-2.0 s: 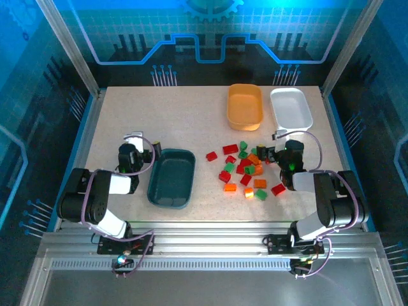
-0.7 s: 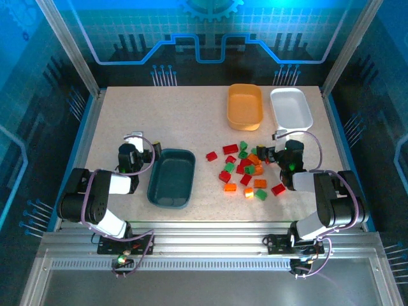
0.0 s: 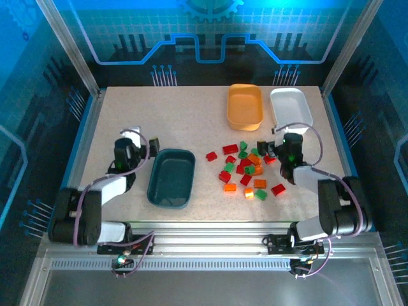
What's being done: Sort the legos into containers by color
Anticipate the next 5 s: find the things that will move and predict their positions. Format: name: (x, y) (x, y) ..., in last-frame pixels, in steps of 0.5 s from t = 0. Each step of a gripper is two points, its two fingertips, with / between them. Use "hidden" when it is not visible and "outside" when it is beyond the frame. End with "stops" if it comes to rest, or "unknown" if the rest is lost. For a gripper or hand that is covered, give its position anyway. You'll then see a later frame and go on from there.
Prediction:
dark teal container: (171, 178) (171, 178) (171, 172) (171, 166) (177, 138) (185, 122) (187, 125) (187, 125) (187, 121) (189, 116) (191, 114)
orange container: (245, 107) (245, 107) (245, 107) (245, 107) (245, 107) (245, 107) (242, 108) (235, 109) (232, 111) (230, 114) (228, 115)
white container: (291, 111) (291, 111) (291, 111) (291, 111) (291, 111) (289, 111) (282, 112) (272, 113) (267, 115) (265, 118) (265, 119)
robot's left gripper: (132, 138)/(154, 138) (134, 135)/(146, 125) (185, 175)/(200, 175) (193, 165)/(193, 165) (191, 122)/(191, 122) (202, 114)/(204, 114) (190, 114)/(206, 111) (159, 125)/(174, 123) (166, 126)/(170, 126) (169, 123)/(170, 123) (171, 118)/(175, 118)
robot's right gripper: (262, 141)/(283, 137) (276, 104)/(294, 108) (270, 119)/(286, 124) (265, 122)/(282, 127) (263, 105)/(280, 109) (259, 108)/(276, 112) (252, 111)/(263, 113) (248, 114)/(253, 115) (249, 117)/(251, 117) (245, 119)/(247, 119) (243, 121)/(249, 122)

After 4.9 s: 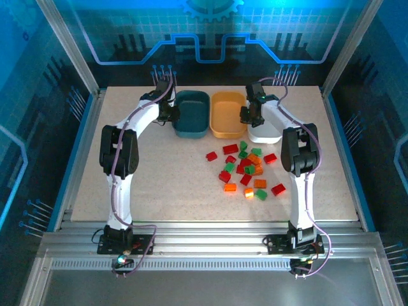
small orange lego brick: hidden (287, 159) (287, 159) (287, 159) (287, 159) (287, 160) (282, 149) (272, 129) (263, 118) (258, 119) (258, 119)
robot's left gripper: (172, 118)/(175, 118) (165, 114)/(179, 114) (173, 139)/(191, 131) (188, 175)/(204, 168) (188, 174)/(204, 167) (187, 174)/(203, 167) (186, 175)/(202, 168) (172, 162)/(184, 150) (183, 163)/(190, 150) (205, 174)/(218, 168) (208, 184)/(221, 178)
robot's right gripper: (244, 121)/(248, 121) (243, 111)/(254, 113) (292, 141)/(308, 152) (285, 151)/(297, 161) (284, 151)/(295, 159) (283, 155)/(291, 161) (286, 157)/(292, 161) (271, 120)/(276, 122) (260, 113)/(271, 117) (249, 158)/(258, 158) (247, 190)/(258, 188)

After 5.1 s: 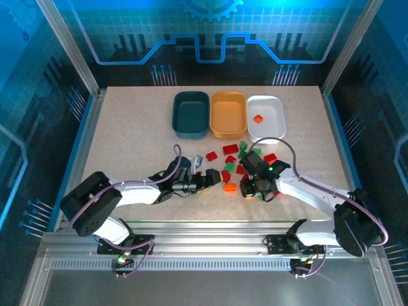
small orange lego brick: (249, 193) (248, 193) hidden (261, 127) (261, 127) (261, 127) (260, 126) (260, 126) hidden (260, 126) (260, 126)
red lego brick: (270, 159) (270, 159) hidden (270, 159) (270, 159) (270, 159) (270, 159) (273, 162) hidden hidden (228, 125)
robot's left gripper: (208, 184)/(221, 179) (208, 183)/(221, 177) (203, 179)/(217, 174) (183, 167)/(196, 158) (182, 170)/(196, 162) (199, 181)/(213, 176) (198, 177)/(212, 172) (196, 177)/(210, 173) (188, 177)/(204, 171) (167, 170)/(177, 156) (171, 169)/(181, 155)
robot's right gripper: (246, 191)/(256, 189) (244, 193)/(252, 191) (243, 176)/(249, 174) (257, 119)/(263, 120) (262, 118)/(276, 122) (267, 155)/(283, 166) (265, 152)/(278, 163) (270, 157)/(277, 162) (274, 152)/(280, 155) (229, 111)/(235, 111) (223, 112)/(237, 113)

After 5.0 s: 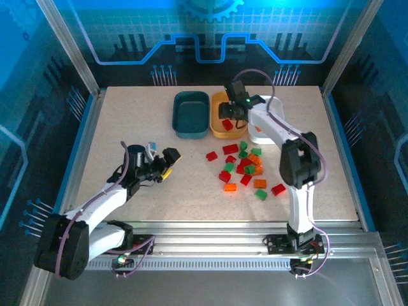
red lego brick: (278, 189) (278, 189) (278, 189) (274, 183) (258, 156) (242, 129) (239, 127) (236, 129) stops
robot's left gripper: (171, 169)/(181, 156) (201, 183)/(216, 178) (203, 180)/(218, 177) (202, 179)/(217, 176) (191, 174)/(208, 171) (166, 180)/(179, 165) (166, 178)/(179, 164) (183, 180)/(198, 170) (183, 175)/(200, 166) (180, 174)/(197, 167) (180, 174)/(197, 167)
robot's right gripper: (224, 113)/(237, 113) (278, 167)/(294, 176) (276, 181)/(291, 191) (276, 185)/(286, 194) (278, 180)/(283, 184) (241, 122)/(247, 124) (229, 115)/(238, 117) (233, 145)/(242, 145) (225, 167)/(236, 169) (218, 162)/(229, 165) (218, 164)/(229, 166)

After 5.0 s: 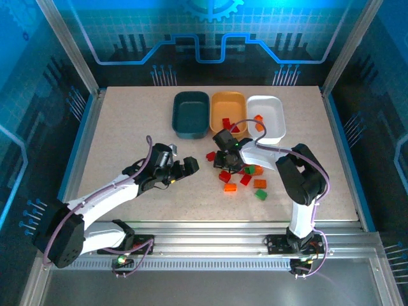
small red lego brick: hidden hidden (231, 157) (231, 157) (231, 157) (231, 157) hidden hidden hidden hidden (225, 112)
robot's left gripper: (180, 174)/(197, 167) (174, 172)/(191, 164) (154, 172)/(167, 158) (159, 172)/(170, 158) (172, 171)/(187, 161) (187, 171)/(203, 166) (188, 171)/(205, 166) (187, 171)/(204, 165) (162, 165)/(178, 153) (166, 169)/(183, 160) (195, 175)/(215, 172)
robot's right gripper: (219, 164)/(229, 166) (216, 164)/(222, 165) (195, 130)/(202, 130) (192, 123)/(202, 122) (205, 123)/(216, 122) (229, 153)/(240, 152) (226, 156)/(235, 155) (225, 154)/(233, 152) (227, 123)/(235, 123) (224, 116)/(236, 117) (249, 149)/(262, 151)

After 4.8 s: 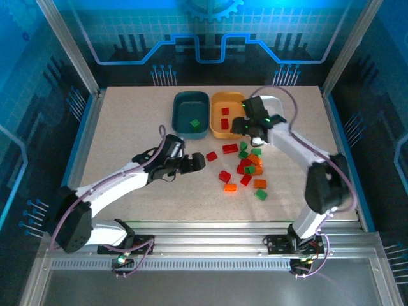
rectangular orange lego brick: (260, 184) (260, 184) (260, 183) (259, 182) (259, 182) (259, 182) (260, 164) (262, 142) (264, 124) stops
robot's left gripper: (183, 167)/(202, 163) (207, 177)/(225, 175) (209, 174)/(227, 171) (208, 174)/(225, 171) (208, 174)/(225, 171) (207, 174)/(225, 171) (188, 158)/(207, 153) (179, 166)/(197, 157) (183, 171)/(201, 163) (187, 171)/(206, 163) (193, 170)/(212, 163)
robot's right gripper: (237, 127)/(249, 128) (261, 170)/(273, 173) (256, 180)/(269, 183) (255, 179)/(268, 182) (253, 179)/(267, 183) (254, 183)/(265, 185) (261, 170)/(271, 172) (263, 130)/(272, 133) (259, 124)/(268, 127) (259, 123)/(268, 127) (257, 120)/(268, 125)

